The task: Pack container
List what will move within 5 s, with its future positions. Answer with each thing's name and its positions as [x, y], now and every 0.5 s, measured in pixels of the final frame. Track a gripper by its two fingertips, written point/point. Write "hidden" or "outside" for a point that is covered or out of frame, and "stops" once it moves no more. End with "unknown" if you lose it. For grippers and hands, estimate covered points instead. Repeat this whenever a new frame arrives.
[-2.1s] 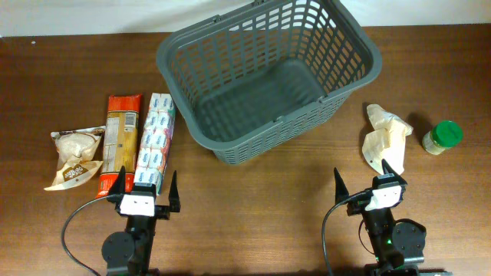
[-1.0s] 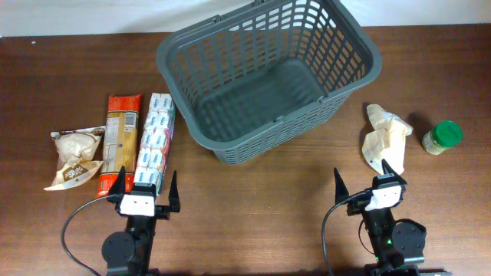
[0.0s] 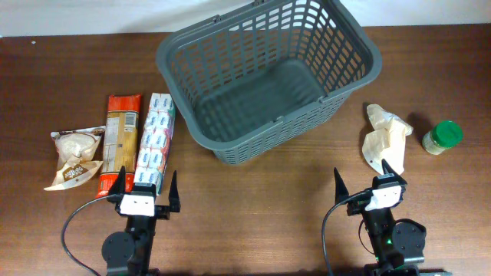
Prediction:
grey plastic basket: [269, 79] [269, 79] [269, 79] [269, 79] [269, 79] [269, 79] [269, 79] [269, 78] [269, 74] [269, 71] [277, 71]
left gripper: [123, 166]/[175, 170] [123, 166]/[175, 170] [124, 166]/[176, 170] [123, 160]/[170, 164] [125, 139]/[166, 141] [135, 130]/[167, 131] [176, 152]/[197, 158] [224, 162]/[242, 172] [228, 149]/[243, 157] [232, 136]/[245, 143] [207, 133]/[221, 139]
right gripper: [335, 168]/[384, 159] [335, 168]/[384, 159] [335, 167]/[383, 159] [348, 166]/[398, 161] [352, 151]/[394, 147] [360, 118]/[386, 113] [372, 82]/[387, 78] [361, 71]/[374, 68] [357, 73]/[368, 69] [352, 75]/[362, 71] [369, 61]/[380, 57]

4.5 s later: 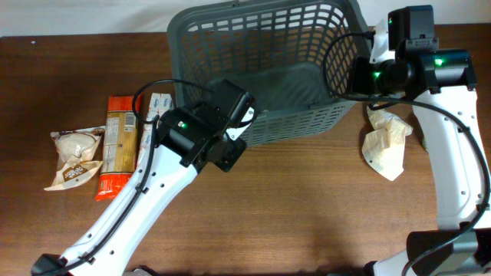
grey plastic basket: [269, 71] [277, 71] [285, 71] [286, 71] [281, 71] [278, 71] stops
left gripper: [232, 136]/[245, 143] [207, 133]/[221, 139] [182, 131]/[197, 136] [145, 127]/[159, 130] [139, 128]/[153, 131] [141, 125]/[155, 128] [146, 120]/[160, 124] [139, 116]/[153, 119] [133, 112]/[149, 112] [143, 119]/[163, 120] [146, 131]/[171, 135]
right gripper: [352, 75]/[362, 71] [369, 61]/[380, 57] [386, 47]/[397, 43] [420, 48]/[432, 41] [389, 42]/[400, 38] [380, 41]/[390, 37] [378, 41]/[388, 37] [382, 39]/[395, 34] [398, 68]/[422, 62] [414, 124]/[451, 127] [424, 148]/[464, 161]

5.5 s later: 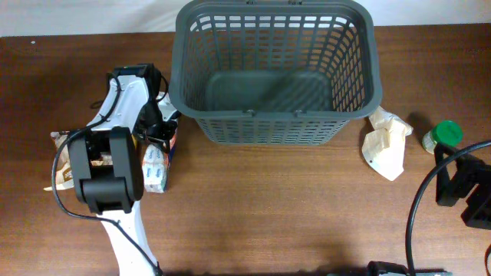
pocket tissue multipack: [160, 142] [120, 48] [241, 40] [272, 69] [269, 81] stops
orange spaghetti packet: [120, 147] [120, 147] [120, 147] [120, 147] [120, 147] [120, 147] [120, 147] [120, 147] [124, 134] [140, 75] [180, 40]
left gripper: [152, 135]/[173, 140] [109, 40]/[136, 40] [222, 35]/[233, 61] [268, 59]/[264, 88] [259, 51]/[258, 79] [208, 40]/[221, 65] [87, 102]/[119, 102] [105, 136]/[141, 136] [114, 127]/[137, 130] [141, 71]/[163, 84] [185, 38]/[201, 59]

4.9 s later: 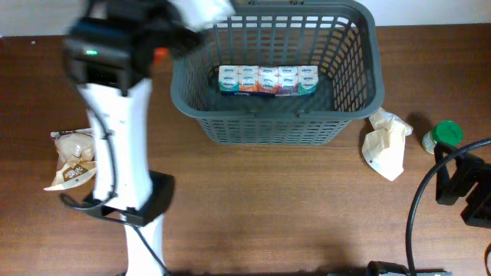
orange spaghetti packet: [153, 27] [285, 94] [272, 101] stops
beige rice bag with brown label: [76, 157] [76, 157] [76, 157] [76, 157] [76, 157] [78, 157] [79, 154] [73, 145] [81, 153] stops
left gripper: [163, 27]/[184, 48] [274, 82]/[269, 107] [272, 90]/[269, 111] [234, 31]/[247, 60] [111, 102]/[135, 109] [68, 147]/[95, 145] [72, 155]/[88, 151] [53, 120]/[69, 116] [53, 75]/[70, 73] [58, 124]/[80, 121] [63, 143]/[86, 140]

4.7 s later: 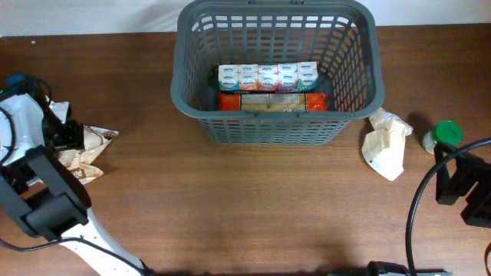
beige rice bag with brown label: [81, 153] [80, 150] [78, 142] [74, 129] [135, 71] [265, 42] [304, 86] [304, 99] [302, 105] stops
left gripper: [56, 143]/[83, 139] [68, 144]/[87, 140] [71, 138]/[87, 135] [66, 124]/[81, 121] [124, 70]/[135, 74] [247, 42]/[247, 60] [294, 85]/[292, 100] [271, 54]/[274, 75] [203, 19]/[209, 43] [127, 47]/[140, 57] [101, 67]/[119, 67]
right gripper: [437, 143]/[474, 157] [437, 143]/[474, 157] [437, 143]/[474, 157] [437, 143]/[474, 157] [437, 143]/[474, 157] [437, 143]/[474, 157] [437, 143]/[474, 157] [437, 143]/[474, 157] [438, 142]/[475, 156] [445, 134]/[480, 148] [459, 123]/[486, 140]

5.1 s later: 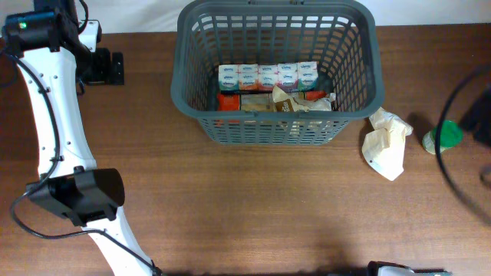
jar with green lid: [442, 137] [442, 137] [442, 137] [442, 137] [442, 137] [442, 137] [442, 137] [440, 138] [396, 47] hidden hidden
right gripper: [463, 121]/[487, 138] outside [450, 98]/[485, 115] [446, 105]/[479, 122] [441, 113]/[471, 132] [436, 119]/[463, 142] [431, 125]/[456, 151] [431, 126]/[451, 149] [387, 46]/[405, 66] [328, 40]/[347, 51] [304, 61]/[322, 66]

